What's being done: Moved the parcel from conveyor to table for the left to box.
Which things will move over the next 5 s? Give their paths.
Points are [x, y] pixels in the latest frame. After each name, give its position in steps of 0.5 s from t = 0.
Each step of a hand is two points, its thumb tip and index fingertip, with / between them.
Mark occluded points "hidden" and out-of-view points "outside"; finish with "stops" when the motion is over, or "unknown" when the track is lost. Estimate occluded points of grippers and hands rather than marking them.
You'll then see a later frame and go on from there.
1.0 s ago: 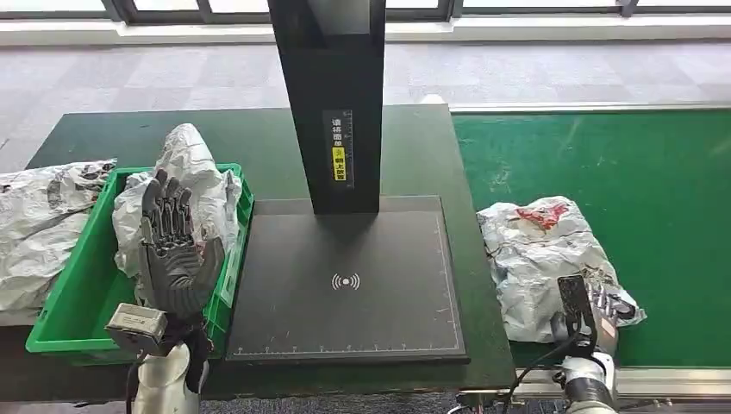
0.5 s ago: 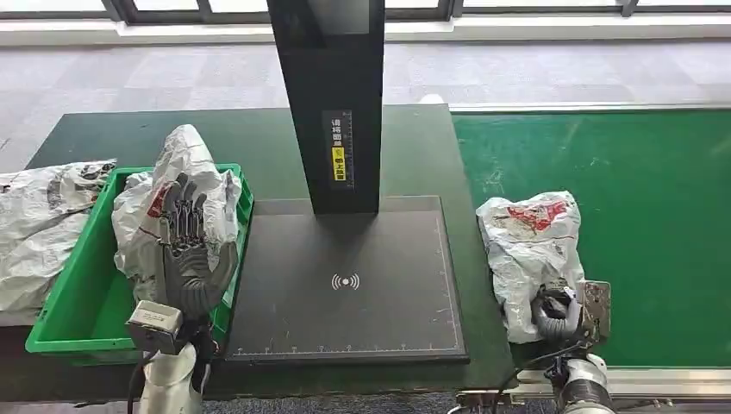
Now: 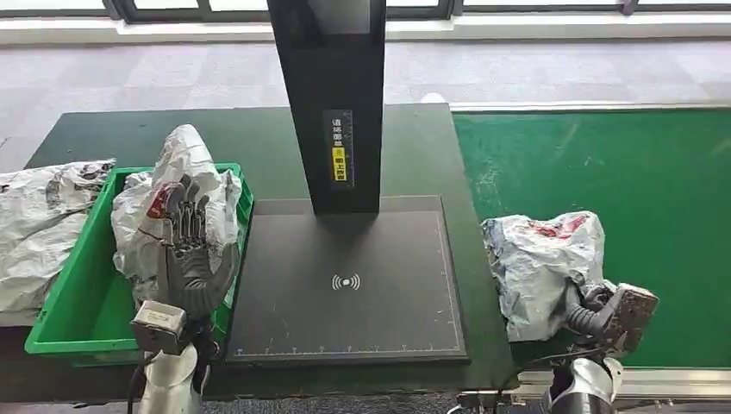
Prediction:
white plastic parcel with red print: [544, 272] [555, 246] [434, 264] [375, 277] [361, 286] [364, 285] [366, 284] [364, 287] [361, 291] [345, 215] [256, 163]
left robot hand: [232, 246]/[206, 198] [239, 249]/[212, 200] [242, 248]/[217, 203] [248, 248]/[223, 204] [265, 252]/[241, 204] [319, 269]/[305, 211] [348, 287]/[363, 232] [355, 290]/[359, 253] [363, 293]/[356, 274] [321, 228]/[306, 220] [221, 216]/[192, 219]
right robot hand: [570, 284]/[591, 281] [573, 249]/[596, 248] [487, 240]/[511, 230] [437, 245]/[460, 227] [419, 255]/[440, 232] [429, 251]/[449, 227] [432, 245]/[452, 215] [434, 245]/[452, 214] [435, 246]/[452, 213] [529, 236]/[597, 196] [547, 233]/[621, 194]

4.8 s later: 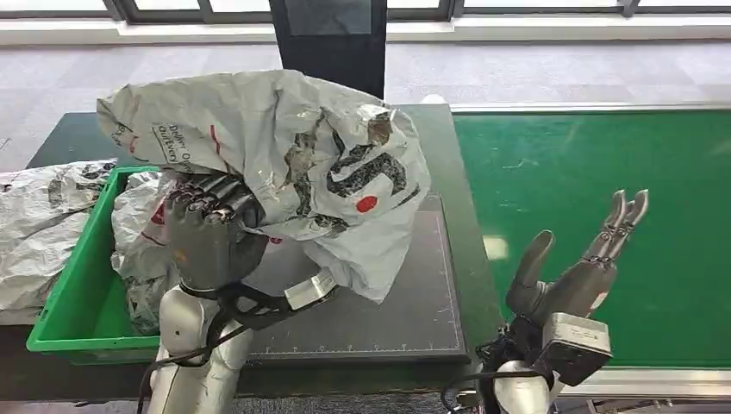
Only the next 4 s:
white plastic parcel with red print: [288, 169] [208, 154] [174, 166] [162, 186] [150, 205] [151, 219] [171, 224] stops
left robot hand: [256, 214]/[230, 214] [169, 220]/[136, 226] [157, 206]/[130, 204] [132, 214]/[93, 205] [108, 223]/[56, 206] [74, 231]/[24, 226] [26, 240]/[0, 272] [58, 212]/[27, 193] [112, 224]/[97, 157]
right robot hand: [546, 233]/[620, 193] [548, 233]/[621, 194] [548, 236]/[621, 196] [535, 235]/[602, 193] [521, 234]/[583, 190] [512, 234]/[569, 190] [509, 236]/[565, 194] [488, 237]/[537, 188] [439, 235]/[481, 173]

